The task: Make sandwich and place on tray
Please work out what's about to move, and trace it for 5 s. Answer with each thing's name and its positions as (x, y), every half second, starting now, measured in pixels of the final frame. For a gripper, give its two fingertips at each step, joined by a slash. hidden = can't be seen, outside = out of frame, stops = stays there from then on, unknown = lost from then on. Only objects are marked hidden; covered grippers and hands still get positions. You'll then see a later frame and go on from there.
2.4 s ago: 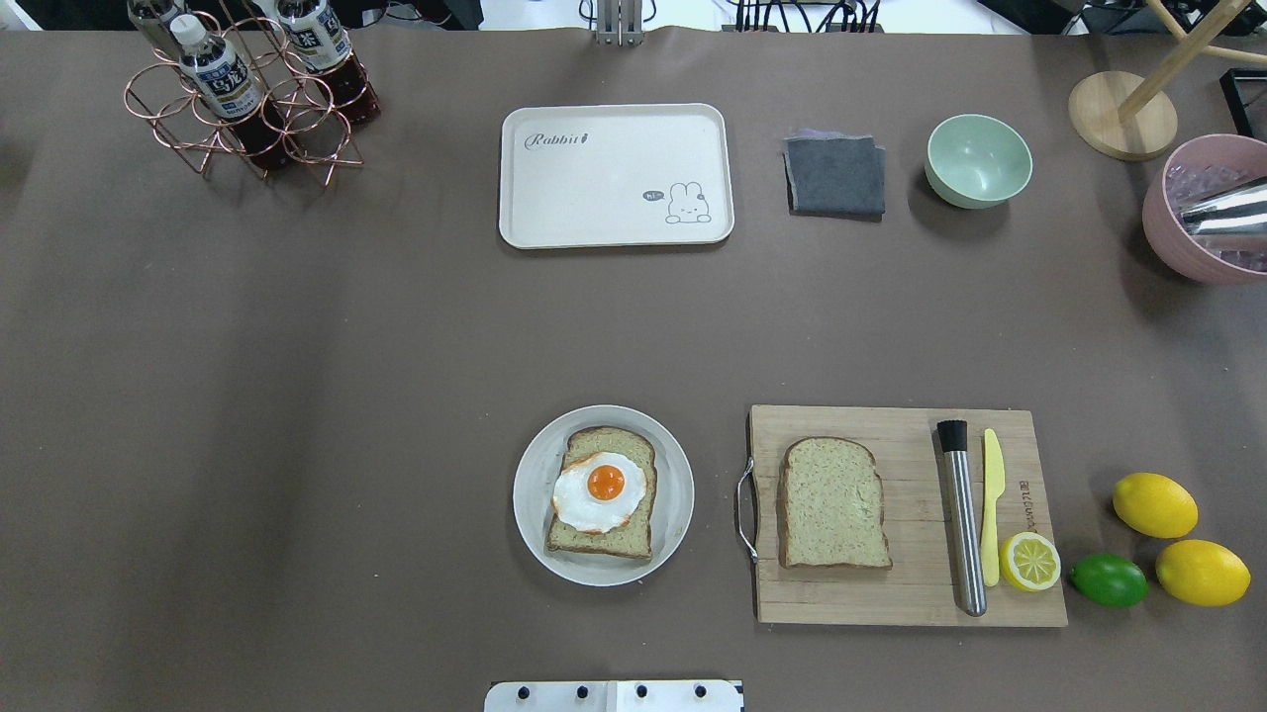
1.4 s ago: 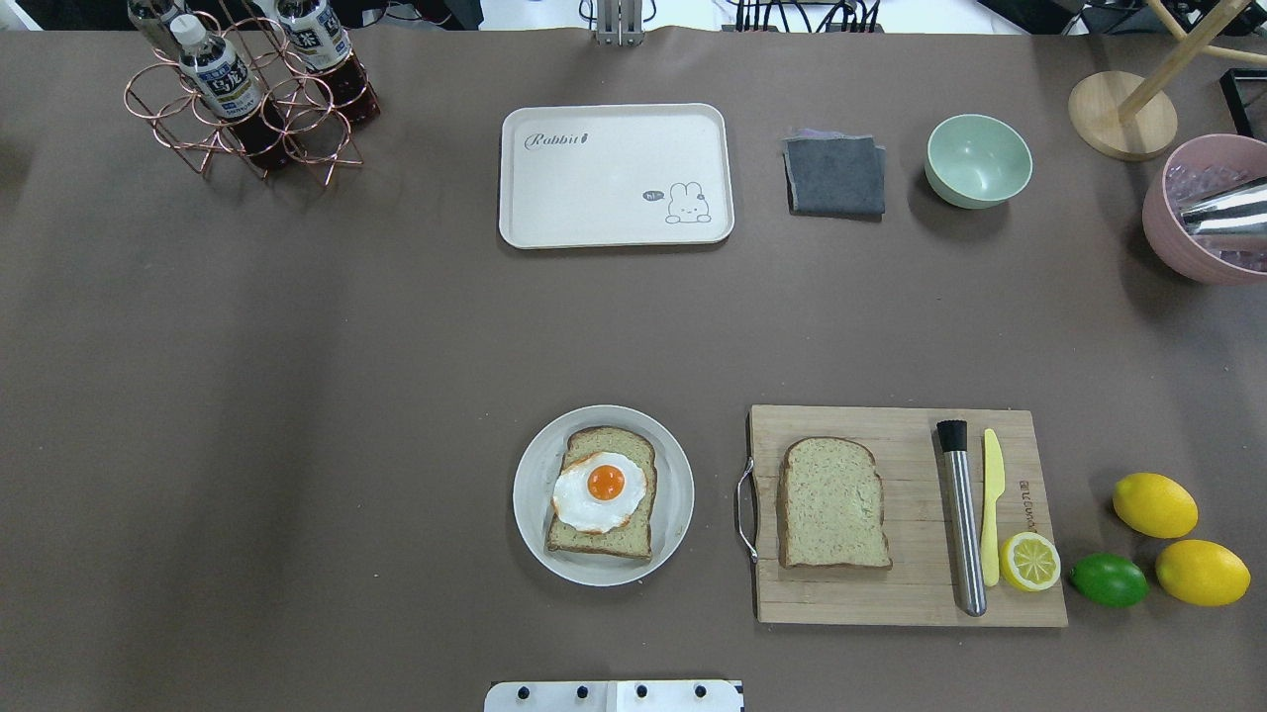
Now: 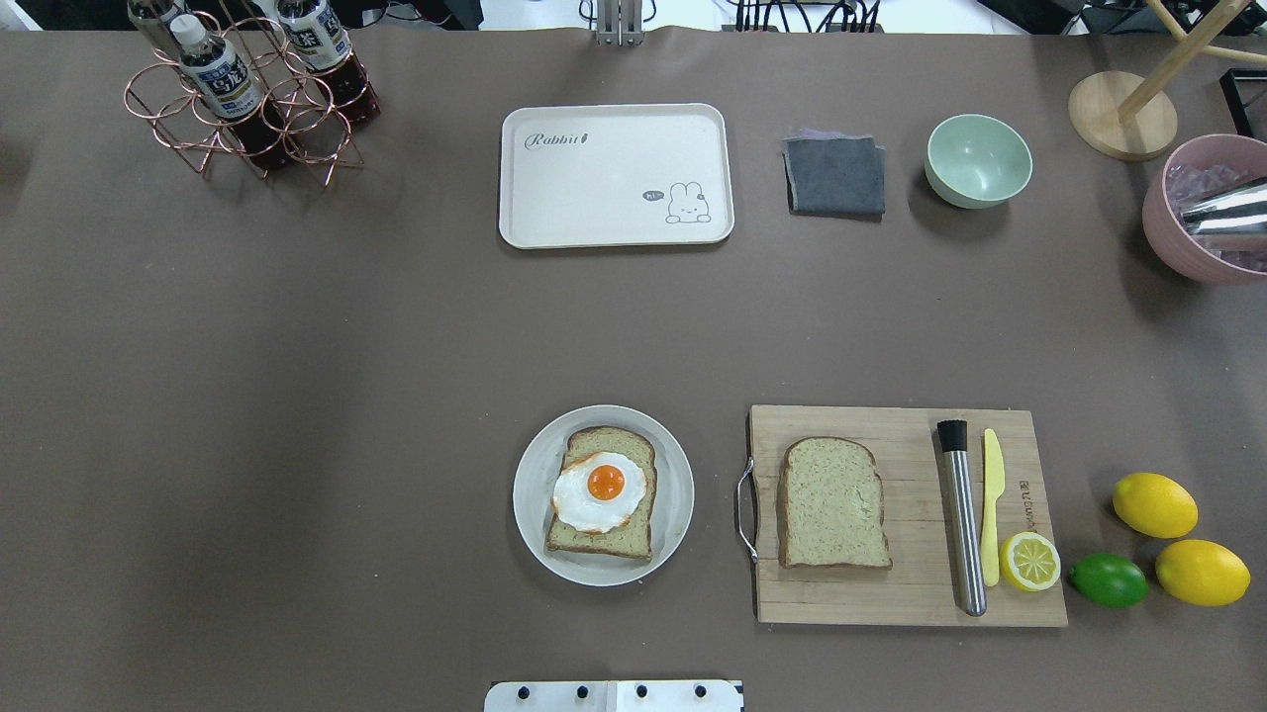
robot's left gripper: outside outside outside/(19, 254) (141, 308)/(209, 320) (301, 364)/(371, 369) (380, 402)/(450, 407) (390, 402)/(460, 406) (398, 398)/(468, 403) stops
robot's right gripper: outside outside outside (1171, 302)/(1240, 301) (996, 352)/(1065, 360) (877, 408)/(946, 418) (842, 485)/(905, 491) (857, 506)/(907, 509) (855, 505)/(899, 508) (854, 509)/(896, 512) (856, 512)/(888, 514)

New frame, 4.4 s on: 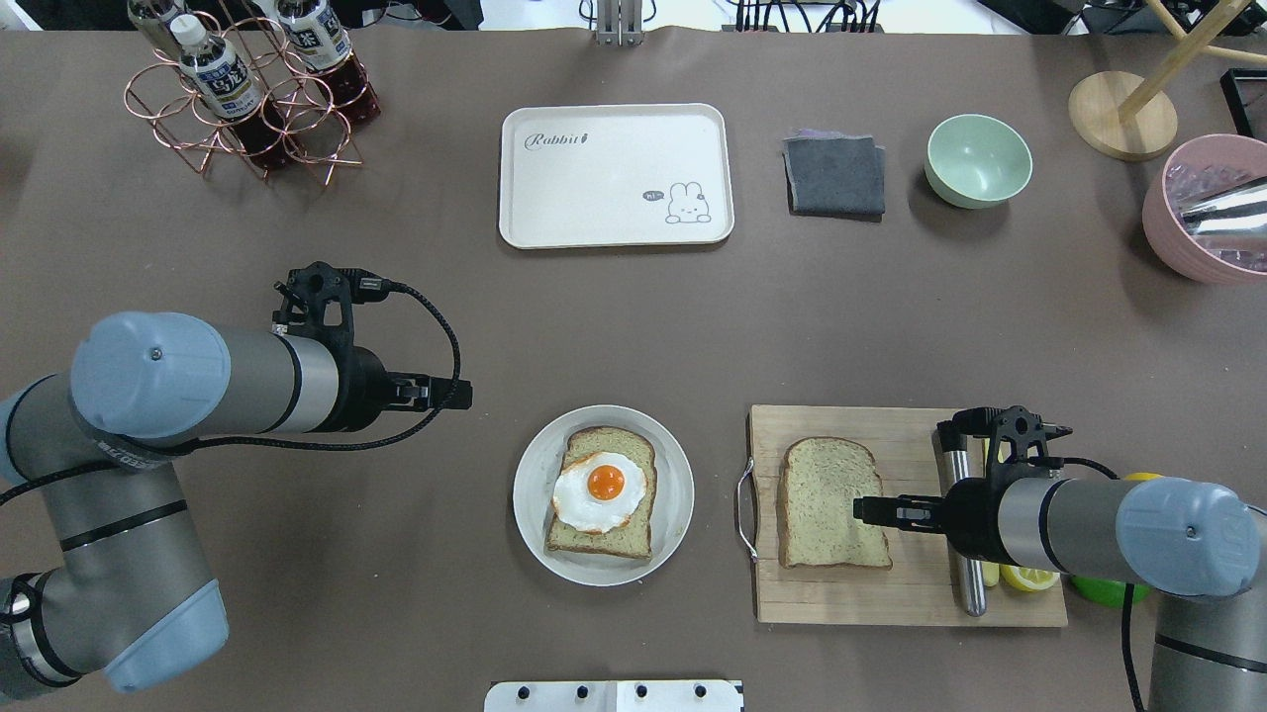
plain bread slice: (833, 502) (833, 502) (831, 501) (818, 493) (739, 469) (654, 464) (587, 476) (591, 481) (604, 484) stops
robot's left gripper: (396, 391)/(466, 395) (395, 391)/(466, 395) (396, 391)/(466, 395) (397, 390)/(468, 394) (398, 391)/(468, 395) (379, 390)/(450, 394) (365, 392)/(436, 396) (367, 393)/(437, 397) (368, 392)/(439, 396) (370, 394)/(440, 397) (377, 398)/(447, 402)
robot's right gripper: (854, 508)/(897, 511) (855, 512)/(891, 513) (864, 513)/(868, 513) (854, 499)/(857, 499) (797, 474)/(800, 475) (675, 471)/(679, 472) (617, 485)/(620, 486) (628, 491)/(631, 492) (642, 494)/(645, 494) (636, 487)/(672, 490) (688, 406)/(763, 417)

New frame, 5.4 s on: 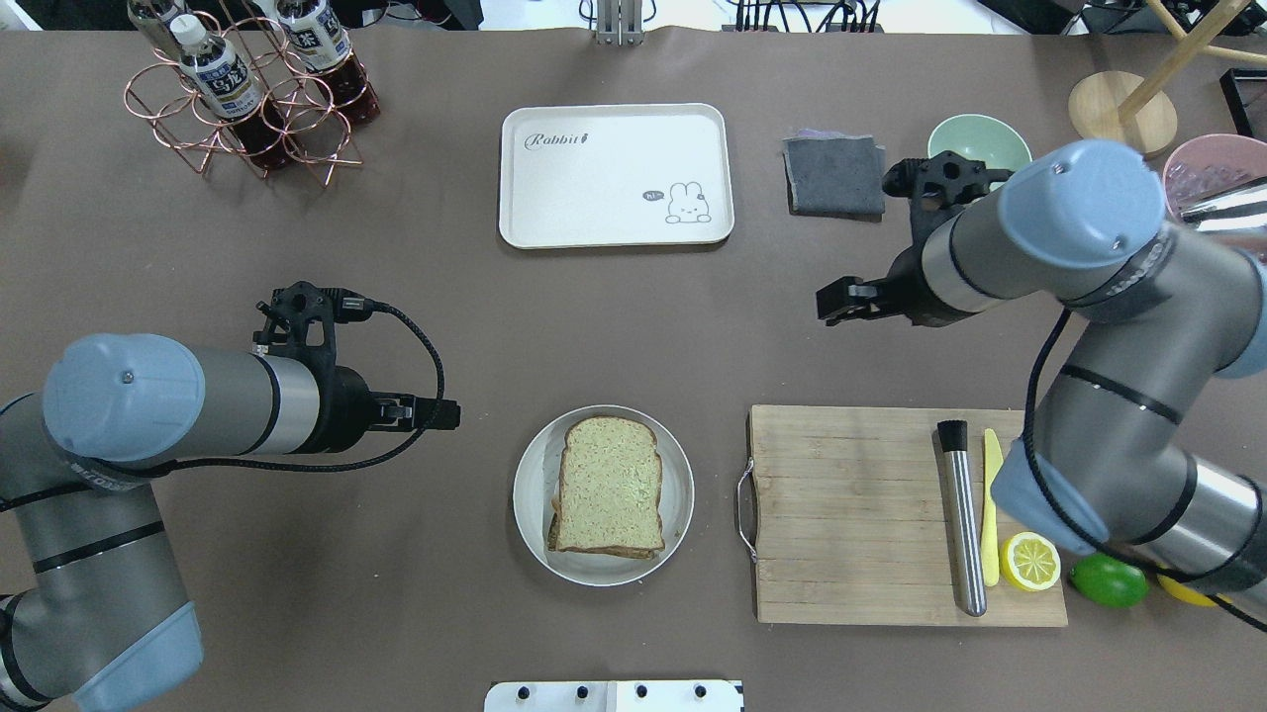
plain bread slice: (608, 485) (608, 485) (608, 485) (608, 485) (609, 474) (611, 445) (614, 416) (619, 362) (627, 264) (635, 166) (637, 128)
round white plate: (604, 494) (604, 494) (604, 494) (604, 494) (604, 484) (606, 458) (607, 432) (610, 379) (617, 282) (623, 184) (625, 146)
bread slice with egg topping: (604, 494) (604, 494) (604, 494) (604, 494) (604, 484) (606, 456) (607, 429) (610, 376) (618, 279) (625, 182) (629, 145)
robot's left gripper: (385, 410)/(455, 415) (413, 438)/(483, 442) (454, 454)/(523, 455) (492, 466)/(537, 468) (503, 474)/(532, 475) (523, 474)/(531, 475) (532, 461)/(533, 461) (515, 357)/(517, 357) (520, 238)/(521, 238) (543, 164)/(545, 164) (551, 141)/(552, 141)
robot's right gripper: (828, 320)/(906, 319) (1080, 279)/(1159, 263) outside outside outside outside outside outside outside outside outside

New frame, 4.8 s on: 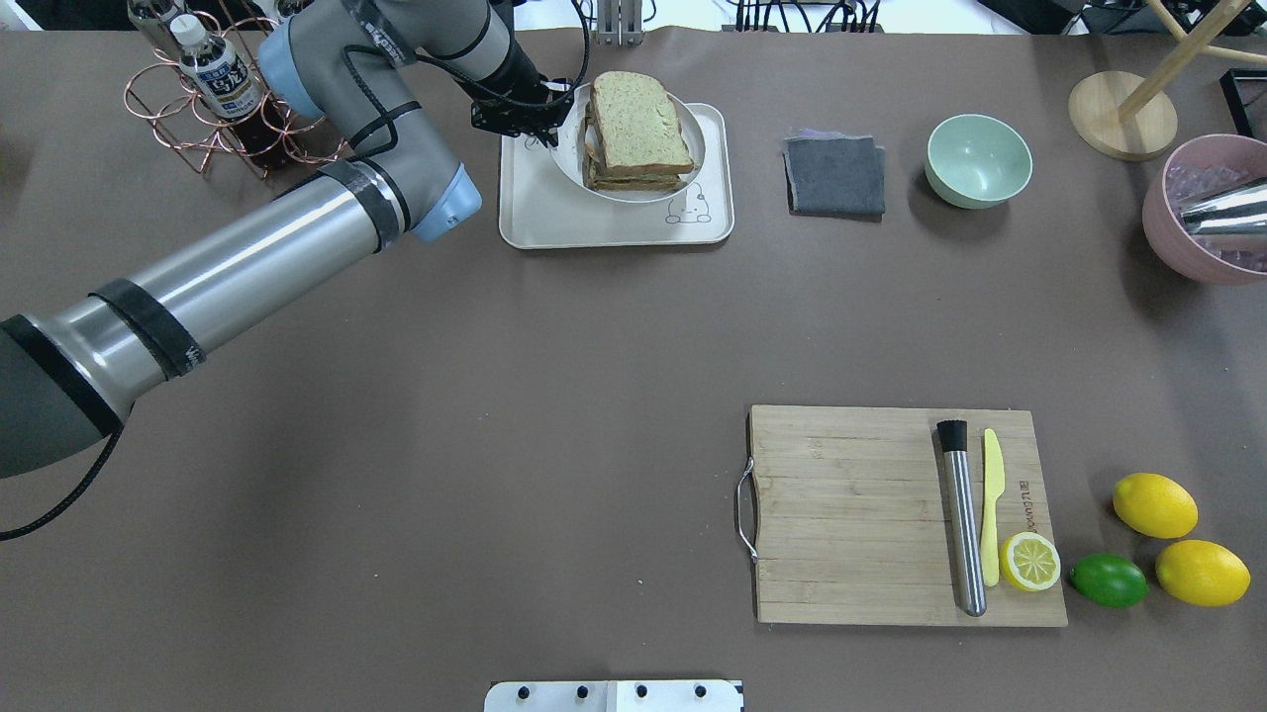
robot's left gripper: (551, 144)/(552, 144) (549, 143)/(551, 142) (529, 141)/(570, 136) (496, 143)/(558, 135) (385, 193)/(450, 183) (129, 236)/(197, 230) outside outside outside outside outside

